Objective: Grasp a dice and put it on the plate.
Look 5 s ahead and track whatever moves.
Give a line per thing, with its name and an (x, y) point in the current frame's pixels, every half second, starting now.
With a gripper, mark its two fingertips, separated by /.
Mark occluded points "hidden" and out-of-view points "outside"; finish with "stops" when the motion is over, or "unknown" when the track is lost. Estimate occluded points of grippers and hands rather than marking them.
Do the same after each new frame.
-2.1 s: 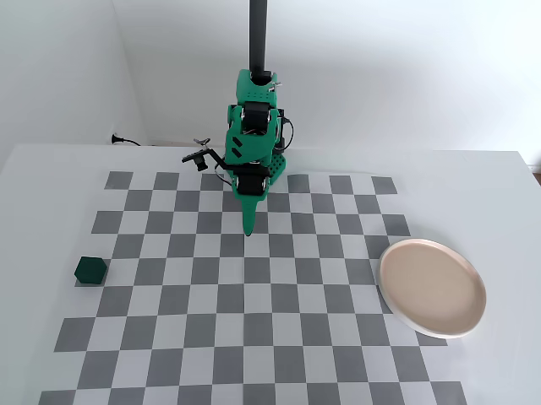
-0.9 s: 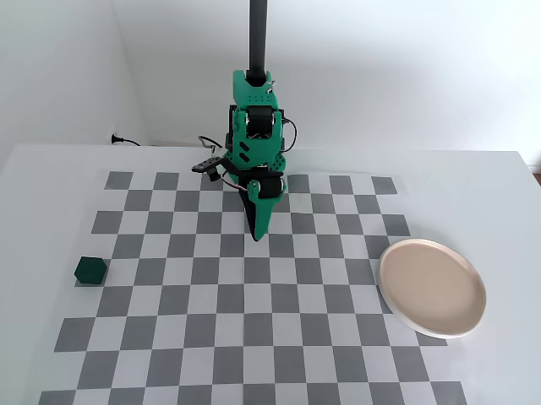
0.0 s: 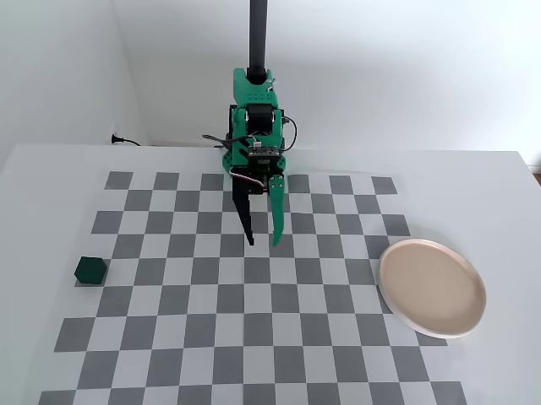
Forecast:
gripper: (253, 248)/(273, 248) (247, 250)/(279, 251) (165, 259)/(198, 271) (87, 247)/(110, 268) (70, 240)/(86, 265) (76, 258)/(94, 286) (60, 264)/(74, 293) (69, 269)/(87, 298) (85, 272)/(108, 299) (93, 276)/(115, 299) (93, 278)/(104, 289)

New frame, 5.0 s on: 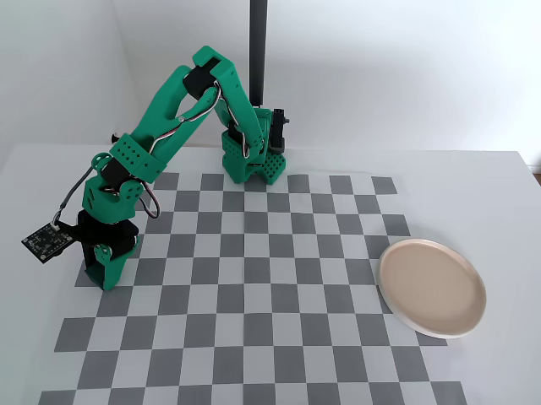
dark green cube: (100, 275) (108, 283) (167, 287) (262, 240) (346, 205) (384, 214) (423, 241) (454, 273) (459, 292) (462, 305) (464, 308)
gripper: (93, 278)/(104, 289) (101, 287)/(112, 298) (157, 303)/(176, 310) (270, 263)/(291, 262) (342, 218)/(360, 211) (378, 230)/(395, 222) (421, 264)/(437, 256) (453, 292)/(468, 283) (450, 297)/(468, 287) (445, 300)/(470, 286) (438, 264)/(448, 259)

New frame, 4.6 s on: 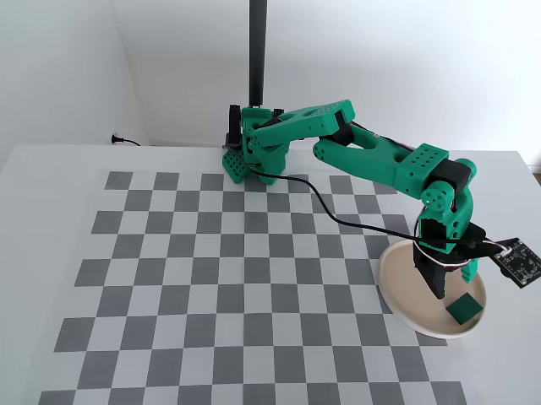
gripper: (443, 298)/(468, 284) (430, 250)/(432, 249) (421, 217)/(421, 217) (397, 170)/(397, 170) (333, 167)/(333, 167) (285, 201)/(285, 201) (268, 221)/(268, 221) (263, 230)/(263, 230) (261, 233)/(261, 233) (250, 237)/(250, 237) (245, 242)/(245, 242)

